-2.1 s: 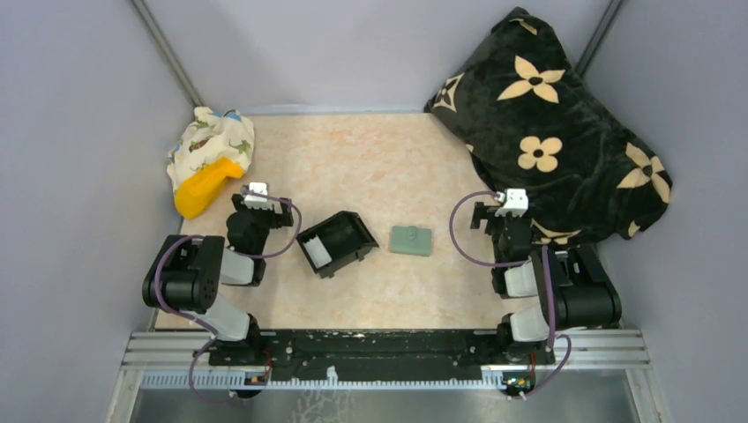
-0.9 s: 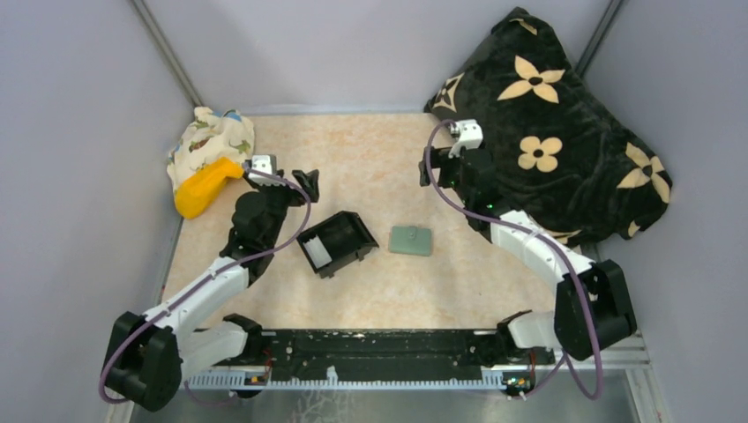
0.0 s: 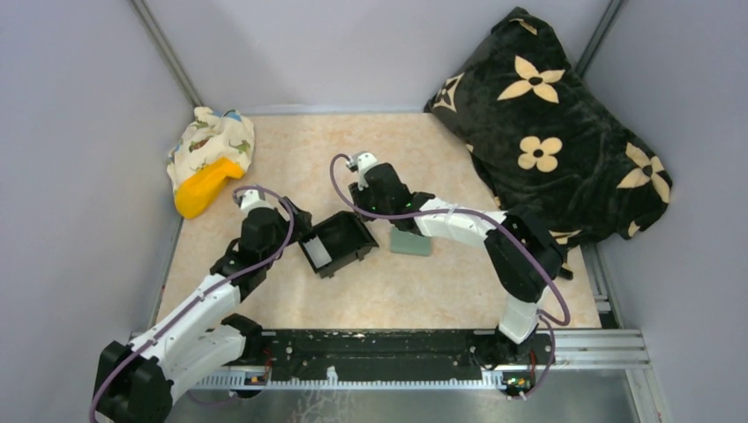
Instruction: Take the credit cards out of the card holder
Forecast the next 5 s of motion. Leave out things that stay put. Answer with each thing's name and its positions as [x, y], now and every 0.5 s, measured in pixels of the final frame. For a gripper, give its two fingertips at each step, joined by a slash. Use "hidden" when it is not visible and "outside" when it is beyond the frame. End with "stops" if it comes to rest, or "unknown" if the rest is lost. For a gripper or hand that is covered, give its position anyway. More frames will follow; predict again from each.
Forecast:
robot's left gripper: [285, 226]/[309, 214] [291, 238]/[314, 228] [289, 249]/[314, 239] [280, 248]/[305, 236] [280, 243]/[306, 231] [284, 229]/[310, 217] [282, 215]/[307, 202] [270, 221]/[295, 209] [258, 224]/[283, 210] stops
robot's right gripper: [355, 208]/[360, 205] [350, 215]/[355, 211] [350, 215]/[355, 212] [350, 215]/[355, 211] [351, 222]/[356, 218] [350, 224]/[357, 220] [346, 220]/[358, 207] [337, 218]/[342, 200] [332, 226]/[333, 209] [329, 215]/[329, 210] [330, 217]/[331, 211]

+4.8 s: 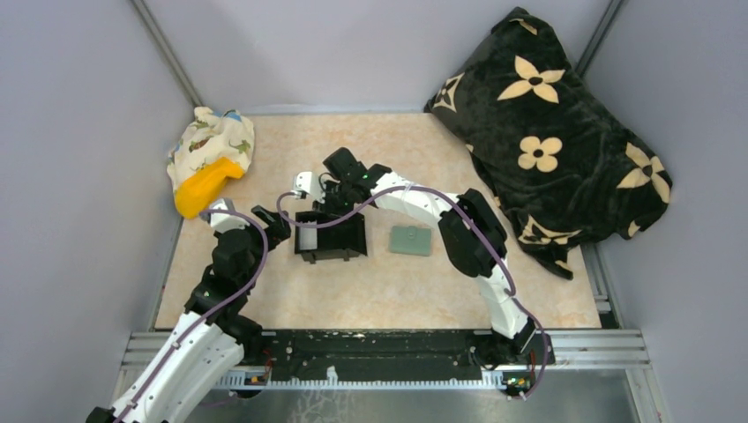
black open box with cards: [330, 235] [326, 234] [328, 229] [330, 223] [335, 210] [341, 200] stops
robot's left gripper: [259, 227]/[284, 212] [259, 227]/[284, 212] [259, 227]/[284, 213] [259, 228]/[284, 214] [259, 228]/[284, 214] [259, 228]/[285, 214] [260, 228]/[285, 214] [262, 229]/[288, 216] [289, 227]/[315, 219] [346, 244]/[373, 247] [348, 244]/[376, 248]
robot's right gripper: [330, 216]/[331, 209] [331, 215]/[331, 211] [333, 210]/[333, 208] [336, 205]/[337, 203] [345, 193]/[347, 191] [355, 184]/[357, 182] [356, 184]/[361, 178] [355, 181]/[364, 171] [391, 183]/[420, 169] [420, 212]/[434, 208] [428, 224]/[430, 223]

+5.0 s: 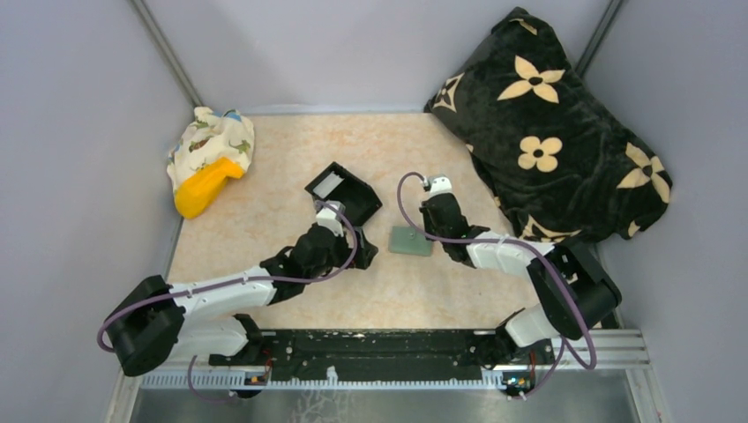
green card holder: [410, 241] [408, 241] [404, 242] [399, 244] [395, 250] [395, 251] [395, 251] [395, 251] [394, 251] [391, 255] [387, 262]
robot's right gripper: [428, 223]/[430, 222] [423, 239]/[424, 239] [414, 246]/[425, 242] [420, 238]/[437, 234] [403, 258]/[419, 250] [399, 243]/[415, 235] [390, 246]/[407, 237] [392, 249]/[405, 242] [397, 245]/[402, 243] [396, 244]/[396, 244] [390, 252]/[390, 252]

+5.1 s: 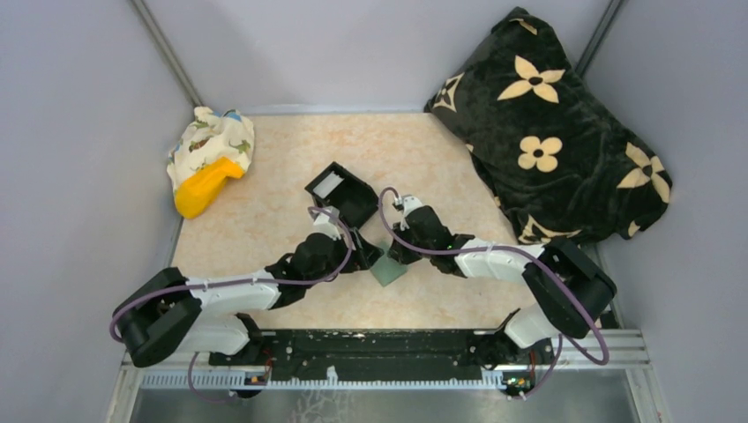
green card holder: [386, 264] [387, 264] [395, 261] [395, 261] [395, 261] [395, 261] [395, 261] [393, 261] [386, 265] [374, 270] [366, 274]
robot's left gripper: [360, 253]/[382, 251] [361, 255]/[383, 253] [359, 255]/[382, 253] [356, 252]/[379, 251] [356, 254]/[379, 252] [356, 253]/[379, 252] [355, 251]/[379, 250] [354, 251]/[377, 249] [353, 250]/[376, 249] [348, 244]/[371, 243] [336, 240]/[360, 238]
robot's right gripper: [391, 252]/[391, 252] [397, 248]/[397, 248] [407, 245]/[415, 243] [419, 246]/[429, 244] [419, 237]/[430, 234] [398, 249]/[398, 249] [410, 245]/[410, 245] [407, 251]/[407, 251] [398, 256]/[398, 256] [385, 260]/[385, 260] [359, 257]/[359, 257]

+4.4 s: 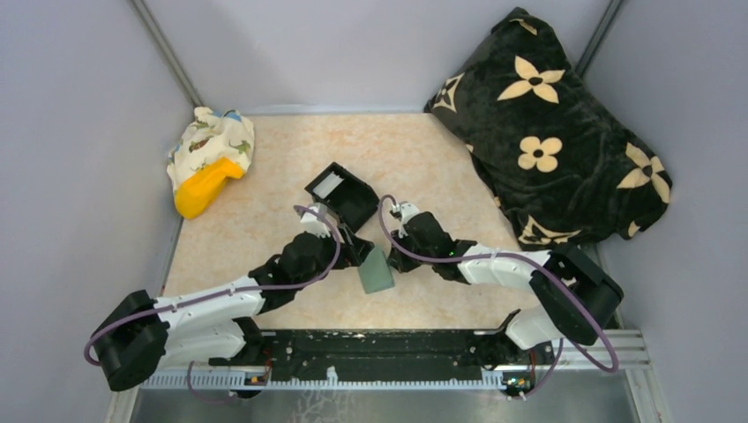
green card holder: [375, 270] [368, 273] [360, 276] [353, 279] [353, 280] [353, 281] [355, 281] [362, 278] [359, 274] stops
robot's left gripper: [349, 245]/[372, 243] [338, 240]/[362, 238] [310, 233]/[334, 228] [318, 240]/[341, 235] [329, 258]/[349, 253] [339, 283]/[354, 274] [339, 294]/[354, 280] [336, 292]/[352, 278] [328, 279]/[350, 268] stops
robot's right gripper: [387, 261]/[387, 261] [362, 257]/[362, 257] [349, 274]/[349, 274] [341, 277]/[342, 276] [338, 277]/[338, 277] [338, 277]/[338, 276] [345, 271]/[346, 270] [364, 256]/[368, 254] [379, 254]/[383, 252] [375, 257]/[379, 255] [366, 263]/[371, 261]

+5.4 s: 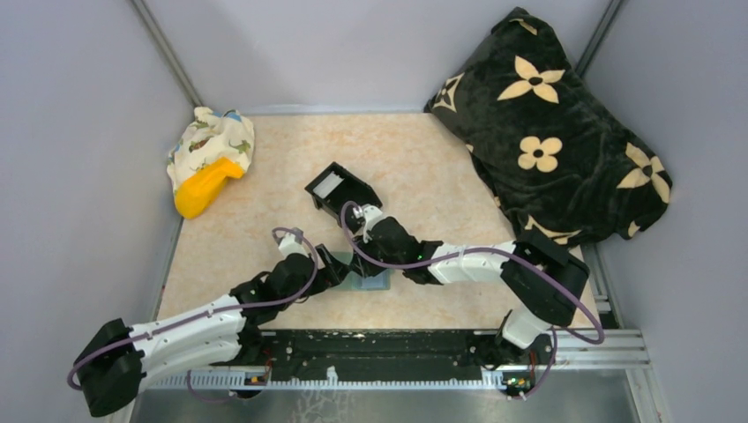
robot's left gripper: [325, 275]/[348, 267] [314, 272]/[338, 262] [307, 268]/[331, 258] [304, 265]/[328, 255] [314, 265]/[340, 256] [324, 255]/[349, 248] [326, 253]/[351, 246] [325, 253]/[351, 248] [333, 256]/[355, 251] [337, 263]/[358, 255] [346, 271]/[366, 262]
robot's right gripper: [350, 266]/[356, 263] [342, 270]/[353, 263] [332, 273]/[343, 266] [329, 280]/[340, 273] [338, 280]/[349, 272] [346, 273]/[357, 266] [351, 273]/[354, 271] [350, 276]/[350, 276] [350, 275]/[350, 275] [353, 277]/[353, 277] [365, 272]/[367, 271]

